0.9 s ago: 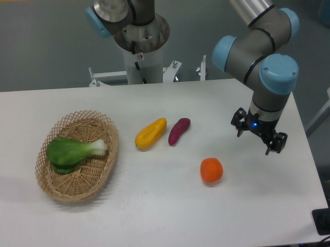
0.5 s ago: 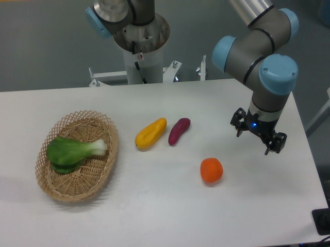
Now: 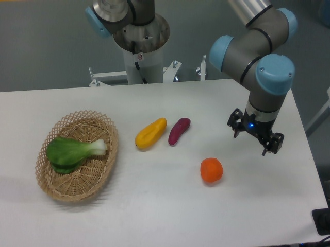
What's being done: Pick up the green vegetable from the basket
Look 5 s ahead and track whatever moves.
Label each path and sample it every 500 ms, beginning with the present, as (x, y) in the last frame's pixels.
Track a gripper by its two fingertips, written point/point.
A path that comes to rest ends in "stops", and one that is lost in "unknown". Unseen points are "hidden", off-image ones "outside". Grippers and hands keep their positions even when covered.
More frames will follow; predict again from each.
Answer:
green bok choy: (73, 154) (73, 154) (73, 154) (73, 154) (73, 154) (73, 153) (73, 153) (72, 153) (75, 154) (116, 158) (166, 158)
gripper: (264, 152)/(238, 135) (246, 159)/(219, 143) (210, 169)/(183, 154) (150, 170)/(130, 150) (101, 163)/(87, 141) (89, 162)/(77, 140) (89, 160)/(78, 140) (85, 154)/(80, 146) (85, 155)/(80, 148) (124, 159)/(117, 154) (179, 156)/(170, 151)

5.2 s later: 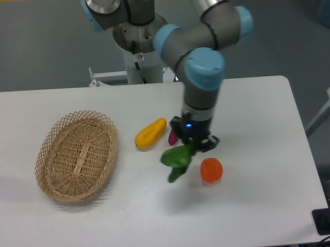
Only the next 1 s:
green bok choy: (182, 157) (217, 157) (238, 156)
gripper: (192, 153)/(183, 147) (232, 151)/(222, 146) (252, 153)/(242, 148)

